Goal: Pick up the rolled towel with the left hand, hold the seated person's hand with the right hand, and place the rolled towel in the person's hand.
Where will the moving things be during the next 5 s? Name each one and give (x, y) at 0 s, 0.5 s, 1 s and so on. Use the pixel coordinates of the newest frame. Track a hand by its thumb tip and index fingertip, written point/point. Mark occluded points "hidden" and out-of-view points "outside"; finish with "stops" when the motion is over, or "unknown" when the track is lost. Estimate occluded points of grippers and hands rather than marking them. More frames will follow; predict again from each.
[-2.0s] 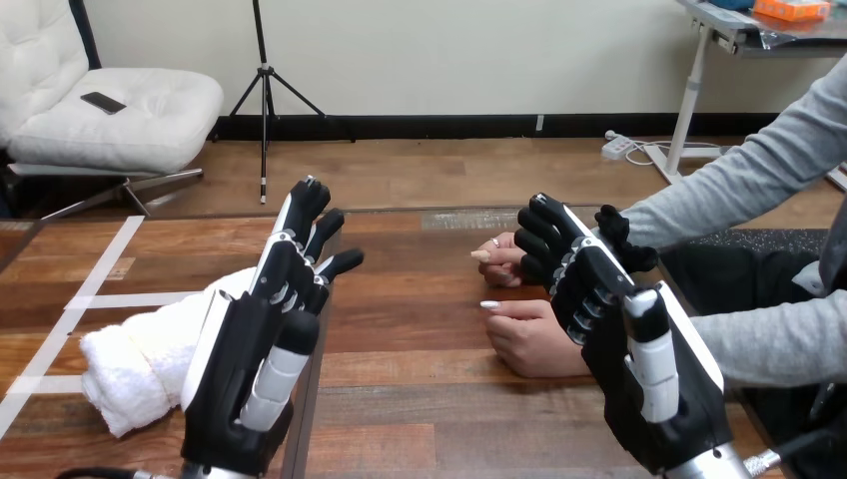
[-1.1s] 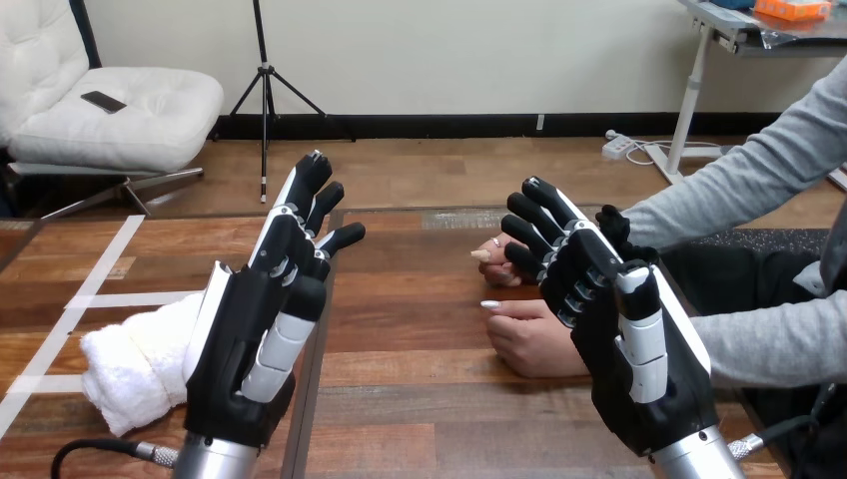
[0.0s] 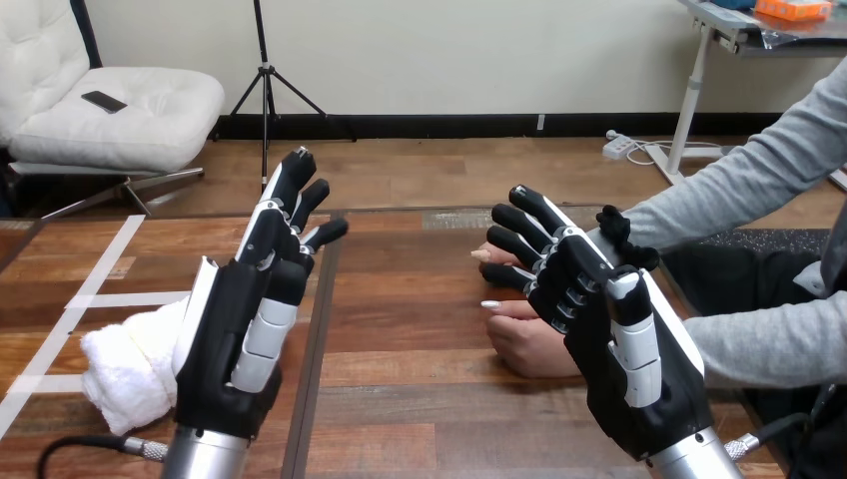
left robot hand: (291, 265)/(304, 151) (315, 298)/(295, 160) (303, 299)/(263, 160) (297, 300)/(251, 165) (293, 291)/(239, 159) (292, 275)/(235, 141) (297, 256)/(239, 117) (304, 241)/(244, 101) (302, 251)/(247, 126) (303, 270)/(250, 153) (296, 284)/(244, 175)

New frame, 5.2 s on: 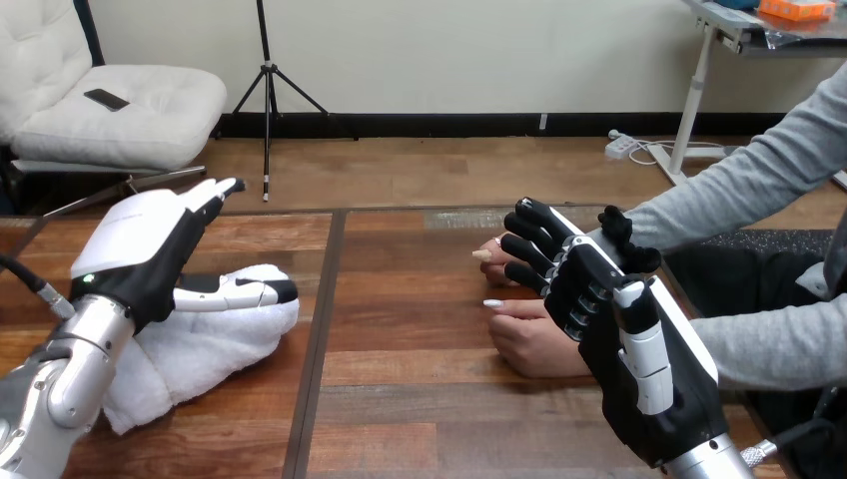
left robot hand: (294, 290)/(242, 184) (281, 309)/(226, 207) (272, 329)/(217, 231) (271, 334)/(216, 241) (274, 330)/(218, 242) (277, 326)/(222, 240) (282, 319)/(227, 234) (287, 312)/(233, 229) (297, 306)/(242, 221) (308, 301)/(254, 215) (325, 307)/(273, 218)
right robot hand: (631, 283)/(520, 204) (633, 281)/(522, 202) (635, 280)/(523, 200) (637, 278)/(523, 197) (639, 277)/(523, 191) (641, 276)/(523, 187) stops

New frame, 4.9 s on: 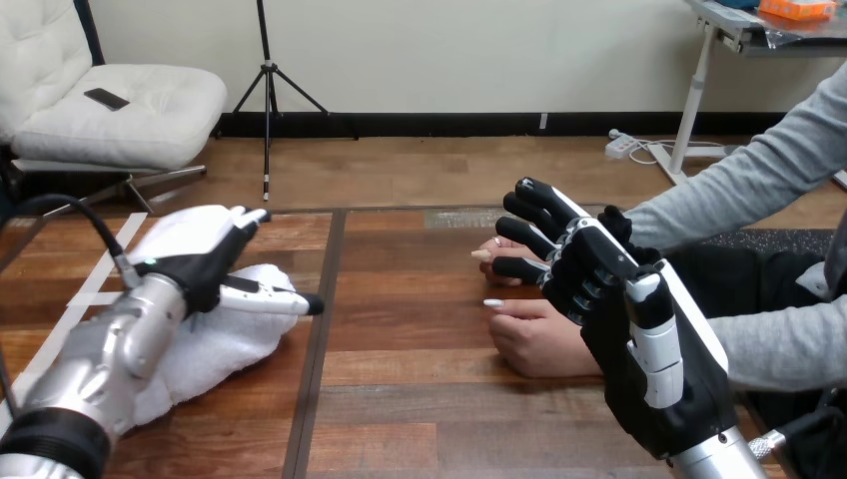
left robot hand: (322, 304)/(269, 216) (339, 316)/(288, 225) (340, 320)/(291, 227) (340, 324)/(291, 231) (337, 327)/(288, 232) (332, 329)/(282, 233) (324, 336)/(274, 241) (317, 342)/(269, 247) (315, 345)/(266, 253) stops
right robot hand: (644, 275)/(519, 184) (646, 279)/(519, 188) (651, 277)/(522, 183) (654, 275)/(524, 179) (656, 274)/(525, 179) (658, 274)/(526, 180) (660, 275)/(528, 181) (661, 275)/(528, 181) (664, 274)/(528, 178) (671, 273)/(529, 173) (675, 273)/(531, 175)

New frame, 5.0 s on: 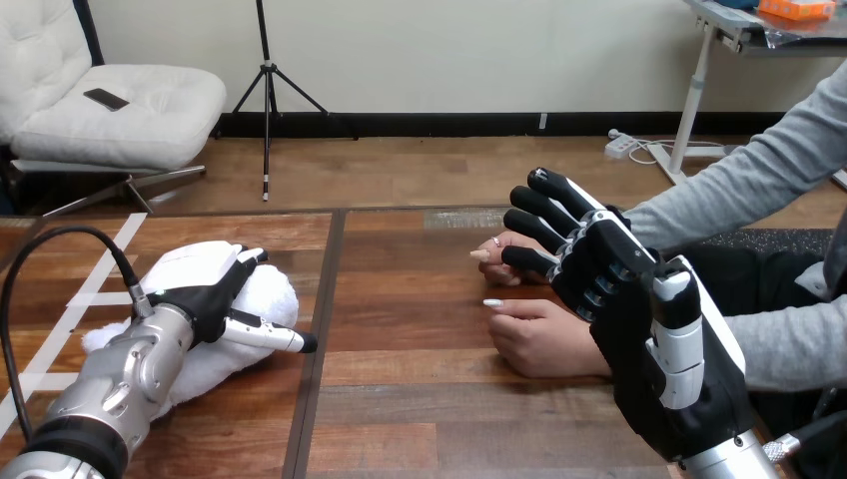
rolled white towel: (189, 345) (189, 345) (184, 345) (177, 346) (173, 348) (174, 348) (187, 350) (210, 358) (224, 365) (237, 363) (249, 356)
left robot hand: (315, 344)/(266, 257) (313, 345)/(263, 262) (283, 362)/(251, 272) (265, 371)/(243, 275) (262, 372)/(241, 275) (263, 371)/(243, 275) (277, 364)/(251, 271) (299, 354)/(264, 264) (312, 353)/(269, 263) (326, 344)/(269, 254) (337, 330)/(265, 240)
right robot hand: (675, 273)/(531, 175) (678, 270)/(534, 172) (682, 268)/(536, 166) (683, 267)/(536, 164) (684, 267)/(538, 164) (685, 267)/(539, 164) (686, 267)/(543, 165) (679, 269)/(544, 174) (670, 275)/(542, 186) (644, 286)/(535, 207) (609, 300)/(526, 231)

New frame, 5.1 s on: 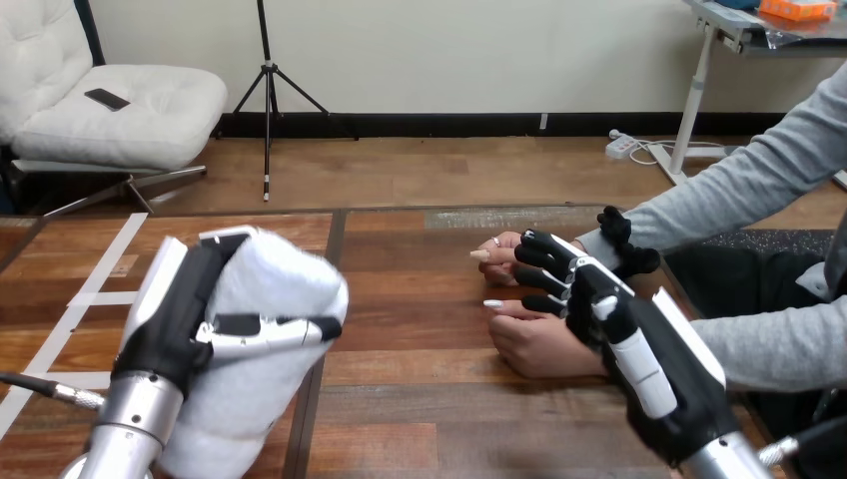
rolled white towel: (251, 355) (250, 305) (247, 284) (244, 280) (244, 281) (248, 286) stops
left robot hand: (339, 327)/(265, 237) (337, 278)/(241, 175) (334, 254)/(237, 149) (329, 247)/(247, 146) (329, 247)/(257, 147) (334, 253)/(265, 154) (336, 254)/(268, 155) stops
right robot hand: (602, 303)/(524, 236) (607, 275)/(537, 210) (599, 267)/(546, 198) (583, 274)/(551, 194) (570, 282)/(558, 195) (565, 295)/(567, 206) (565, 316)/(568, 231) (565, 336)/(569, 257) (573, 344)/(573, 265) (584, 345)/(584, 267) (593, 356)/(593, 273)

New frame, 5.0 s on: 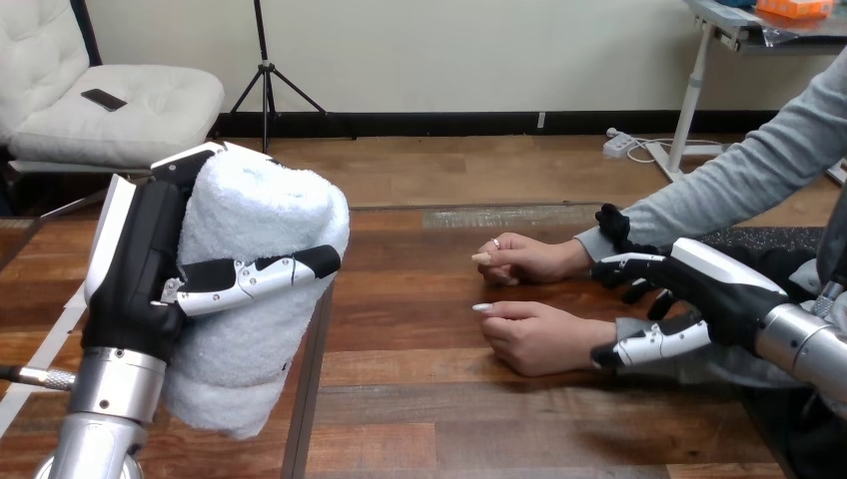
right robot hand: (593, 356)/(593, 273) (603, 372)/(596, 282) (613, 388)/(600, 291) (620, 392)/(603, 296) (627, 397)/(606, 300) (630, 398)/(609, 302) (626, 391)/(606, 297) (621, 384)/(602, 296) (618, 377)/(604, 297) (617, 370)/(609, 297) (617, 365)/(613, 298)
human hand on the right: (474, 307)/(487, 327) (470, 310)/(486, 328) (466, 312)/(484, 329) (463, 316)/(482, 332) (461, 320)/(479, 335) (461, 322)/(479, 335) (455, 325)/(475, 337) (451, 327)/(472, 339) stops

